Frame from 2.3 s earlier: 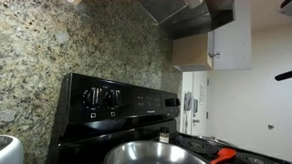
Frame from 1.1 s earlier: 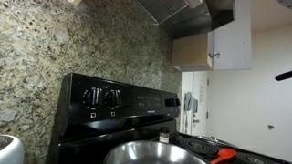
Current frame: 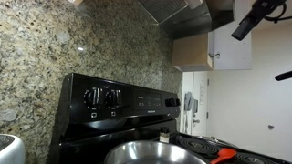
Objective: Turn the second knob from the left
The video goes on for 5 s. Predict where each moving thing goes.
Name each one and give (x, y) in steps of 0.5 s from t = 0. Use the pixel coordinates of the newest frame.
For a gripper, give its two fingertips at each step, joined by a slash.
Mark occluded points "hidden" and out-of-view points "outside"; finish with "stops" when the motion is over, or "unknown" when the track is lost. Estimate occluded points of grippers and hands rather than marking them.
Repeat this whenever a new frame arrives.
gripper: (236, 37)/(270, 4) (228, 47)/(259, 20) (225, 47)/(251, 23) (204, 34)/(230, 4) (171, 29)/(175, 12) (154, 43)/(146, 35) (149, 70)/(137, 72) (147, 79)/(134, 83) (142, 78)/(127, 78) (141, 85)/(123, 83) (121, 93)/(92, 83)

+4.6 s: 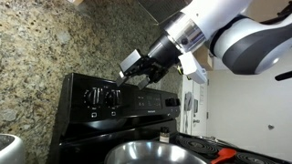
gripper: (139, 87)/(119, 84) (117, 95)/(86, 84) (119, 105)/(86, 96) (125, 102)/(96, 95) (125, 102)/(96, 95) (125, 102)/(96, 95) (125, 105)/(95, 98) (126, 103)/(99, 99) (132, 99)/(108, 95) (133, 100)/(109, 96) (133, 100)/(110, 98)

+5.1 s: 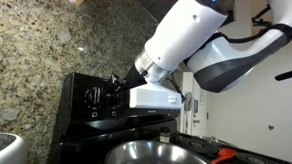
gripper: (133, 100)/(110, 98) (132, 95)/(110, 94) (136, 96)/(114, 95) (134, 99)/(112, 98) (134, 99)/(112, 98) (134, 100)/(112, 99) (134, 101)/(112, 101) (134, 99)/(112, 99) (137, 99)/(115, 99) (136, 100)/(116, 100) (126, 100)/(116, 99)

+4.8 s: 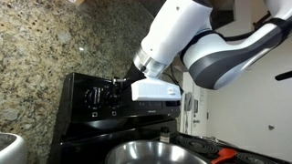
gripper: (130, 100)/(116, 100) (122, 99)/(117, 99) stops

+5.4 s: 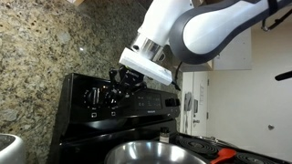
gripper: (121, 100)/(115, 98) (120, 101)/(115, 98) (120, 100)/(115, 98) (121, 100)/(115, 98) (126, 111)/(110, 104) (128, 112)/(105, 102) (129, 107)/(105, 102) (130, 106)/(104, 105) (119, 95)/(87, 95) (127, 92)/(99, 92) (141, 91)/(118, 90)

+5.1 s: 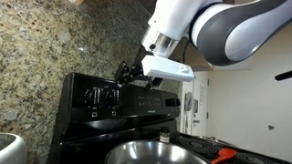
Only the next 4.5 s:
gripper: (144, 93)/(121, 92) (146, 99)/(124, 97) (143, 98)/(120, 97) (141, 97)/(119, 96) (137, 102)/(116, 101) (134, 102)/(114, 102) (135, 101)/(113, 101) (131, 94)/(108, 93) (135, 95)/(113, 94) (137, 95)/(116, 95)

